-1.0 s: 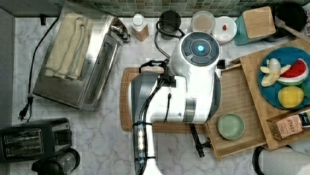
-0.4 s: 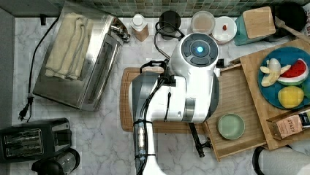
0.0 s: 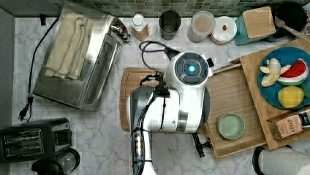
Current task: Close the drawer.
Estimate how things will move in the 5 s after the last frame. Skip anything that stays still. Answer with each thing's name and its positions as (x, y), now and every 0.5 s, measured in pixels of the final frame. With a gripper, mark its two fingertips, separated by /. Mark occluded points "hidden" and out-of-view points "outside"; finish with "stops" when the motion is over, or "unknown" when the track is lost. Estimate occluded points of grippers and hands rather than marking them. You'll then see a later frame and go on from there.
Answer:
wooden drawer with black handle: (227, 112) (227, 112) (227, 112) (227, 112) (227, 112) (227, 112) (227, 112) (227, 112) (227, 112) (231, 110) (239, 108)
small green bowl: (231, 126) (231, 126) (231, 126) (231, 126) (231, 126) (231, 126) (231, 126) (231, 126) (231, 126) (236, 125) (244, 122)
gripper: (174, 84)/(170, 83) (165, 98)/(161, 98) (152, 103)/(148, 104) (150, 103)/(146, 105) (157, 110)/(153, 111) (161, 123)/(157, 125) (168, 127)/(164, 128) (175, 125)/(171, 126) (182, 124)/(178, 125) (189, 121)/(186, 123) (198, 118)/(194, 120)

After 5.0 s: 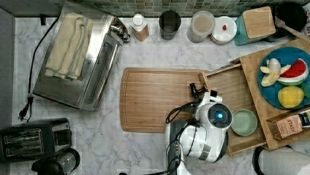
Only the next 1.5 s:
wooden drawer with black handle: (239, 108) (255, 103) (276, 96) (276, 96)
small green bowl: (244, 122) (256, 119) hidden hidden
gripper: (198, 118)/(194, 120) (217, 112)/(213, 113) (234, 105)/(231, 107) (234, 105)/(231, 106)

